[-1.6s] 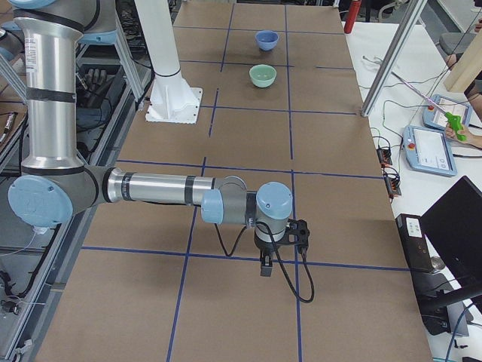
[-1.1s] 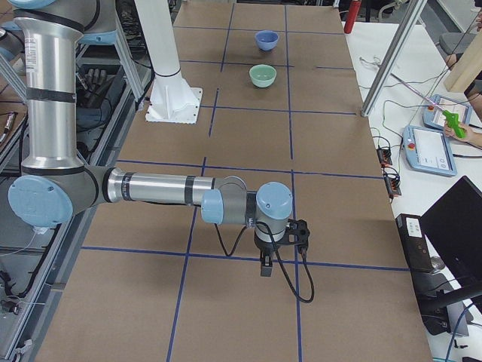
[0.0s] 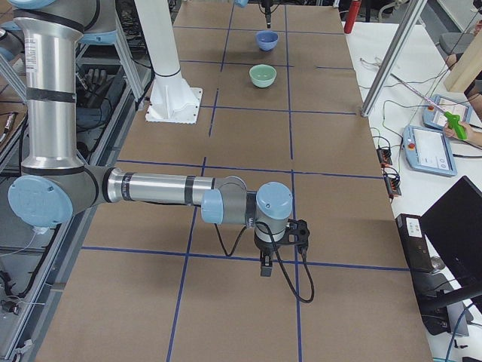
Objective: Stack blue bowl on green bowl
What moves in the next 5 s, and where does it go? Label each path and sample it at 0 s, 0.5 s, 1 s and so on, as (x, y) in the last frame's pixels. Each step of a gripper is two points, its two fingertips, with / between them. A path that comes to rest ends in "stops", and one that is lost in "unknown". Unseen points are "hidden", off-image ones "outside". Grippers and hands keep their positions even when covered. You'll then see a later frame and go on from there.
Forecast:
blue bowl: (267, 40) (266, 39) (264, 38) (264, 33) (264, 13) (262, 13) (259, 26) (258, 40) (262, 54) (264, 63) (264, 66)
robot's left gripper: (265, 27)/(266, 32) (262, 34)/(263, 40) (262, 38)/(262, 40) (261, 33)/(261, 33) (263, 13)/(263, 13) (262, 0)/(262, 1) (255, 20)/(255, 20) (255, 41)/(256, 41) (260, 56)/(260, 56) (258, 62)/(258, 62) (258, 63)/(258, 64)

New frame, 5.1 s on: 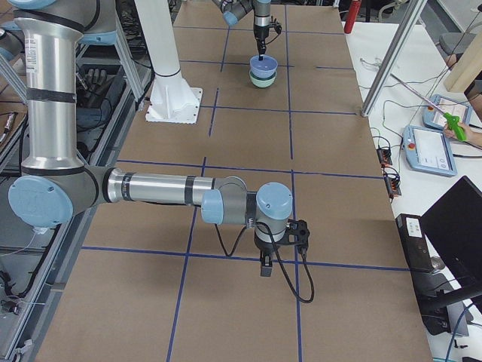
robot's left gripper: (258, 63)/(258, 64) (258, 62)/(260, 66) (259, 56)/(261, 62) (274, 32)/(274, 38) (283, 6)/(280, 14) outside outside outside stops

